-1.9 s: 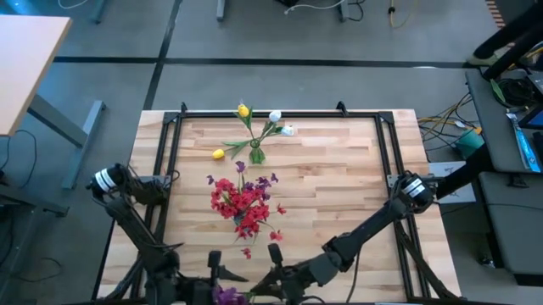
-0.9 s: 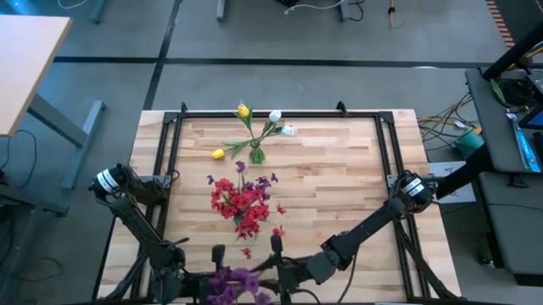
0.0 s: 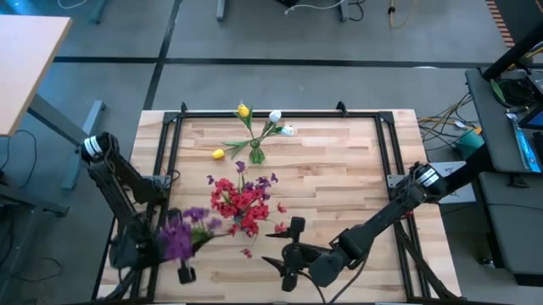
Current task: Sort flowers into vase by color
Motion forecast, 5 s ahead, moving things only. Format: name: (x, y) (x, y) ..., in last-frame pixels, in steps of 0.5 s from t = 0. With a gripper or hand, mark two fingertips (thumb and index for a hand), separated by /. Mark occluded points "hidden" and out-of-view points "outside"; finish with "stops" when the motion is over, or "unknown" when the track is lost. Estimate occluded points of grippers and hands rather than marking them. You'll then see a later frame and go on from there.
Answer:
purple flower bunch: (192, 234) (200, 214) (206, 208) (207, 208) (209, 208) (212, 207) (213, 207) (216, 207) (218, 206) stops
robot's left gripper: (215, 234)/(215, 234) (220, 219)/(220, 220) (222, 214)/(222, 214) (222, 215)/(222, 215) (223, 216)/(223, 216) (225, 213)/(225, 213) (226, 212)/(226, 212) (225, 213)/(225, 213) (227, 209)/(227, 209) (229, 210)/(229, 210) (231, 212)/(231, 212)
robot's right gripper: (263, 254)/(266, 235) (274, 250)/(278, 232) (272, 247)/(277, 229) (255, 239)/(261, 220) (249, 231)/(254, 212) (246, 230)/(251, 212) stops

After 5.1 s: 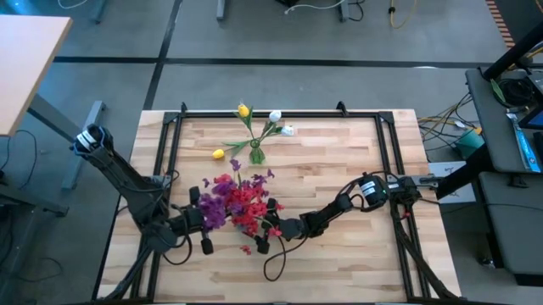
purple flower bunch: (222, 208) (225, 208) (227, 209) (230, 213) (232, 216) (232, 216) (229, 218) stops
human hand: outside outside outside outside outside outside (88, 188)/(93, 196) (109, 148)/(115, 153) outside (97, 139)/(102, 144) (103, 110)/(109, 113)
robot's left gripper: (232, 212)/(232, 212) (234, 212)/(234, 212) (235, 213)/(235, 213) (238, 214)/(238, 214) (238, 213)/(239, 214) (236, 212)/(240, 221) (232, 215)/(236, 227) (226, 221)/(228, 233) (207, 228)/(208, 241) (200, 195)/(203, 206) (189, 163)/(193, 173)
robot's right gripper: (243, 231)/(248, 212) (243, 231)/(248, 212) (243, 231)/(248, 212) (243, 231)/(248, 212) (243, 231)/(248, 212) (243, 231)/(249, 212) (248, 231)/(253, 212) (253, 229)/(258, 210) (277, 224)/(281, 205) (300, 199)/(307, 179) (299, 147)/(305, 132)

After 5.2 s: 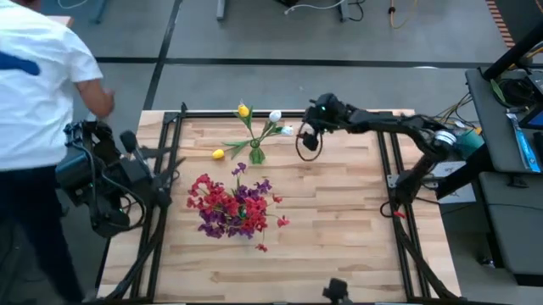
yellow tulip: (242, 146) (242, 146) (242, 146) (264, 143) (290, 147) (312, 167) (316, 172) (316, 173) (315, 174) (317, 172) (326, 162)
human hand: (108, 91)/(115, 91) (41, 125)/(45, 136) outside outside outside outside outside outside outside outside outside
robot's left gripper: (181, 148)/(186, 158) (181, 149)/(187, 158) (184, 153)/(189, 163) (184, 153)/(189, 163) (185, 155)/(190, 164) (185, 155)/(190, 164) (184, 154)/(190, 164) (185, 155)/(191, 165) (195, 164)/(200, 174) (201, 142)/(204, 148) (229, 153)/(229, 159)
robot's right gripper: (297, 135)/(302, 121) (283, 134)/(285, 121) (281, 137)/(283, 127) (295, 138)/(295, 138) (330, 159)/(330, 159) (352, 193)/(352, 193) (342, 189)/(348, 184) (317, 176)/(325, 168) (317, 182)/(323, 175) (328, 179)/(328, 179) (333, 167)/(333, 167)

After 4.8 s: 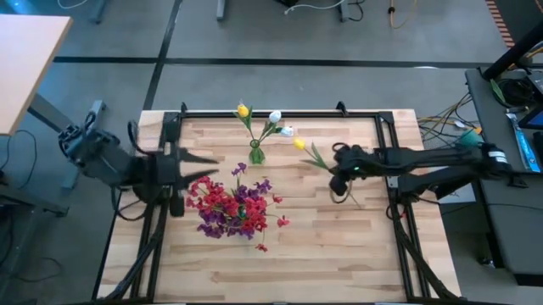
yellow tulip: (322, 166) (328, 157) (313, 151) (282, 152) (269, 155) (264, 143) (253, 124) (246, 117) (240, 110) (238, 107) (244, 110)
robot's left gripper: (219, 161)/(220, 166) (237, 131)/(238, 143) (264, 132)/(265, 151) (286, 147)/(284, 166) (288, 153)/(287, 161) (286, 152)/(286, 153) (259, 116)/(259, 116) (236, 108)/(236, 108) (243, 114)/(243, 114) (249, 116)/(249, 116) (253, 118)/(253, 118)
robot's right gripper: (330, 171)/(330, 171) (337, 166)/(337, 166) (322, 154)/(322, 154) (289, 155)/(289, 155) (280, 156)/(280, 156) (282, 151)/(283, 138) (306, 139)/(311, 120) (315, 147)/(320, 130) (316, 155)/(321, 140) stops

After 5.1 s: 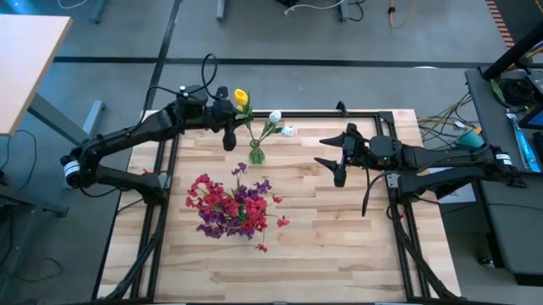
yellow tulip: (245, 111) (248, 112) (250, 115) (250, 124) (248, 125) (254, 119) stops
robot's left gripper: (253, 118)/(253, 118) (252, 115)/(252, 115) (255, 117)/(255, 118) (252, 117)/(253, 124) (226, 107)/(230, 119) (206, 135)/(207, 145) (211, 180)/(211, 191) (166, 204)/(166, 215) (169, 234)/(167, 240) (193, 221)/(193, 221) (201, 190)/(201, 190)
robot's right gripper: (315, 157)/(319, 142) (315, 157)/(319, 142) (315, 157)/(319, 142) (315, 157)/(319, 142) (315, 156)/(319, 141) (318, 166)/(320, 150) (331, 190)/(329, 176) (346, 195)/(343, 181) (356, 195)/(352, 182) (361, 194)/(357, 181) (360, 191)/(358, 181)

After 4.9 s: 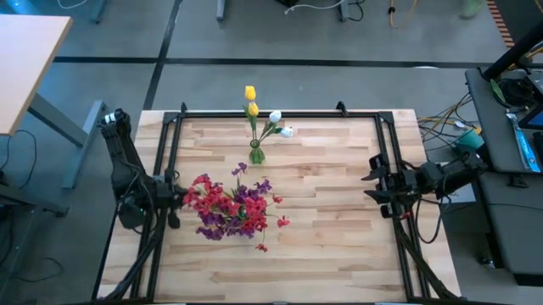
robot's left gripper: (201, 194)/(201, 194) (198, 165)/(198, 165) (192, 148)/(192, 148) (185, 138)/(185, 138) (193, 144)/(193, 144) (201, 159)/(201, 159) (208, 171)/(208, 171) (215, 189)/(215, 189) stops
robot's right gripper: (360, 193)/(358, 182) (354, 171)/(354, 167) (349, 168)/(349, 167) (349, 170)/(349, 168) (348, 173)/(348, 171) (349, 180)/(349, 179) (348, 183)/(348, 181) (344, 180)/(344, 178) stops

